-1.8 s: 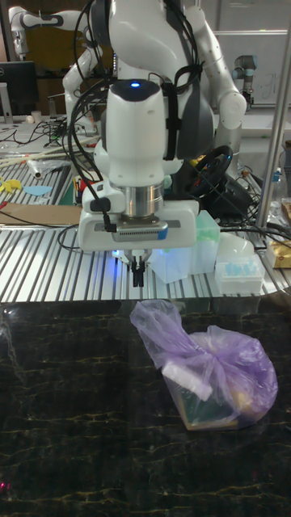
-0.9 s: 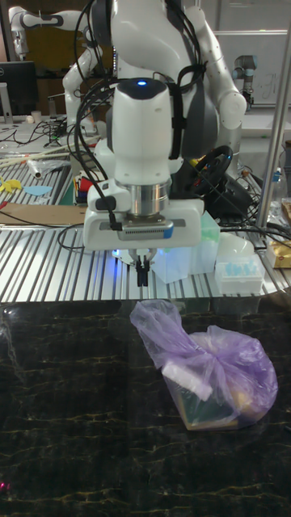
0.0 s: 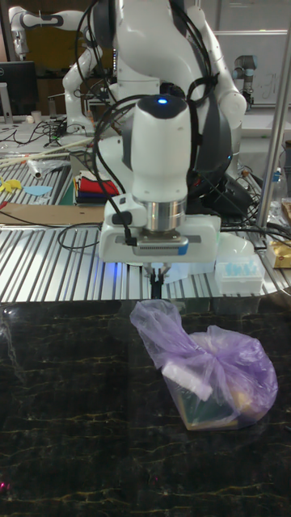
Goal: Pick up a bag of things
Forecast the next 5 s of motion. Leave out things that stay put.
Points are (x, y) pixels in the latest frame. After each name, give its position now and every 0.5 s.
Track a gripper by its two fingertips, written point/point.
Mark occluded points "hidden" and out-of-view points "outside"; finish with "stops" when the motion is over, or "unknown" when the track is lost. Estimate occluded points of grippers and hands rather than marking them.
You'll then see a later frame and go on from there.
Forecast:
robot gripper: (154, 298)/(159, 298) (162, 303)/(167, 303) (169, 307)/(175, 307) (174, 311)/(180, 311) (181, 313)/(186, 313) (187, 315)/(192, 316) (192, 320)/(198, 321) (193, 325)/(203, 326) (192, 329)/(210, 331) (190, 333)/(216, 337) (189, 337)/(222, 342)

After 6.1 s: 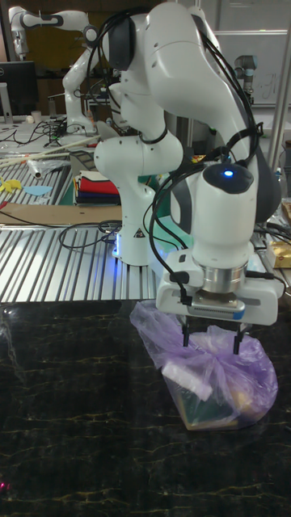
robot gripper: (185, 346)/(236, 354) (190, 342)/(239, 354) (195, 340)/(242, 357) (199, 340)/(243, 359) (198, 346)/(243, 364) (197, 351)/(241, 370) (195, 355)/(239, 375) (194, 355)/(238, 375) (194, 356)/(238, 375) (195, 356)/(238, 376) (199, 359)/(234, 374)

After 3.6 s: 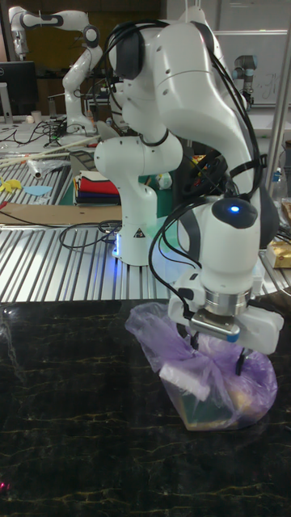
filled purple plastic bag: (211, 372) (211, 372) (211, 372) (211, 373) (210, 374) (210, 375) (210, 374) (210, 367) (210, 359) (210, 351) (211, 343)
robot gripper: (194, 355)/(238, 375) (194, 356)/(238, 376) (195, 357)/(237, 375) (200, 359)/(233, 374) (204, 362)/(228, 373) (209, 365)/(224, 371) (213, 365)/(221, 368) (215, 354)/(223, 358) (217, 343)/(225, 347) (219, 332)/(228, 337) (221, 323)/(230, 327)

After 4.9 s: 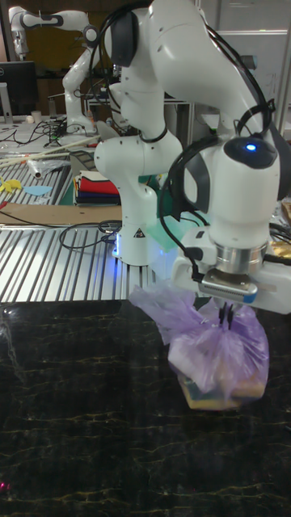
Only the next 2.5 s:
filled purple plastic bag: (211, 344) (212, 340) (214, 337) stops
robot gripper: (221, 324)/(230, 328) (223, 320)/(232, 323) (226, 316)/(235, 318) (227, 314)/(236, 316) stops

